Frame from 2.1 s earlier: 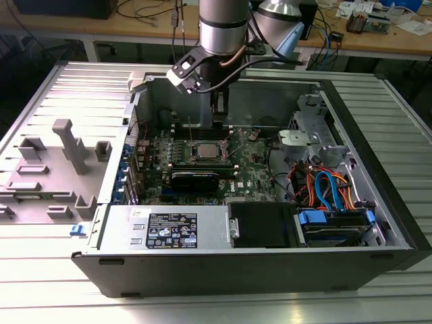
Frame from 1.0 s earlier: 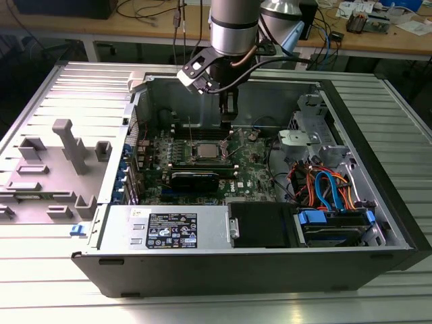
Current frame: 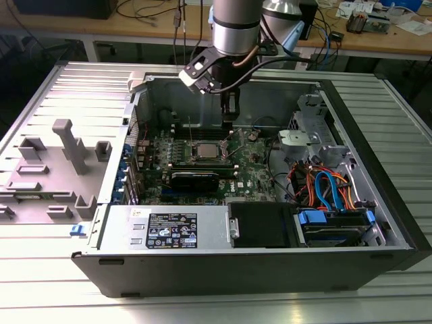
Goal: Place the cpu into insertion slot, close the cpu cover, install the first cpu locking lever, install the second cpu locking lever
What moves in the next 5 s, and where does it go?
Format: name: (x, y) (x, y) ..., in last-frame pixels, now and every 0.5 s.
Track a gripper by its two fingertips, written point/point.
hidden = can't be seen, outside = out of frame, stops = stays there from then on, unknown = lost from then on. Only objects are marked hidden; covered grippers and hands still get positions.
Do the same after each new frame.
gripper: (227, 128)/(227, 127) (228, 128)/(228, 127) (230, 128)/(230, 127) (232, 128)/(232, 128) (234, 128)/(234, 128) (236, 128)/(236, 128) (238, 128)/(238, 128) (239, 128)/(239, 128) (241, 128)/(241, 128) (243, 128)/(243, 128) (245, 128)/(245, 128)

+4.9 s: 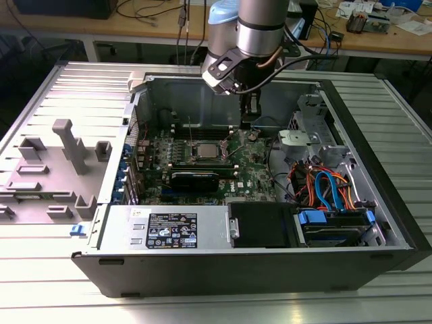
gripper: (245, 128)/(245, 128) (246, 128)/(246, 128) (248, 128)/(248, 128) (249, 128)/(249, 128) (250, 128)/(250, 128) (250, 128)/(250, 128) (250, 128)/(250, 128) (249, 130)/(249, 130) (250, 133)/(250, 132) (253, 134)/(252, 134) (252, 137)/(252, 136)

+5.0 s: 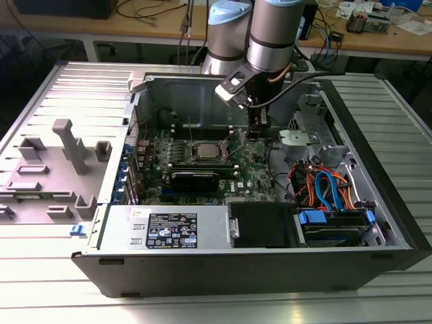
metal CPU socket cover: (234, 143) (233, 143) (232, 142) (230, 141) (227, 140) (225, 140) (220, 140) (214, 145) (209, 148) stops
gripper: (252, 137)/(252, 136) (249, 139)/(249, 138) (246, 139)/(246, 138) (242, 138)/(242, 138) (239, 138)/(239, 138) (235, 138)/(235, 138) (229, 138)/(229, 138) (224, 138)/(224, 138) (217, 139)/(217, 138) (210, 140)/(210, 140) (204, 142)/(204, 142)

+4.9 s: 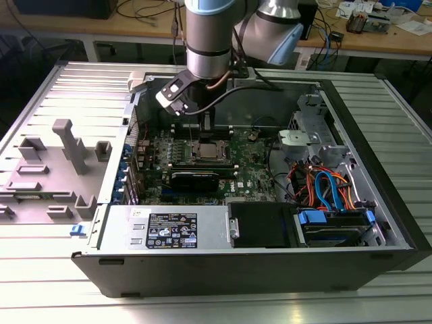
gripper: (205, 142)/(205, 142) (200, 143)/(200, 143) (200, 143)/(200, 143) (199, 144)/(199, 143) (198, 146)/(198, 146) (198, 149)/(198, 149) (198, 150)/(198, 150) (198, 148)/(198, 148) (202, 148)/(202, 148) (207, 148)/(207, 148) (208, 148)/(208, 148)

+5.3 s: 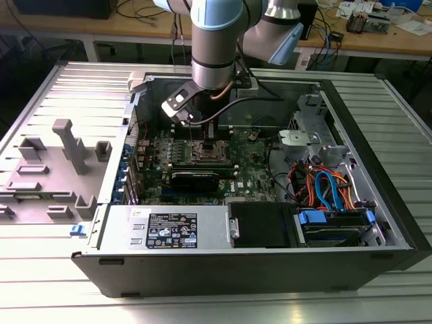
gripper: (208, 148)/(208, 148) (208, 148)/(208, 148) (208, 148)/(208, 148) (208, 146)/(208, 146) (208, 143)/(208, 143) (208, 143)/(208, 143) (209, 139)/(208, 138) stops

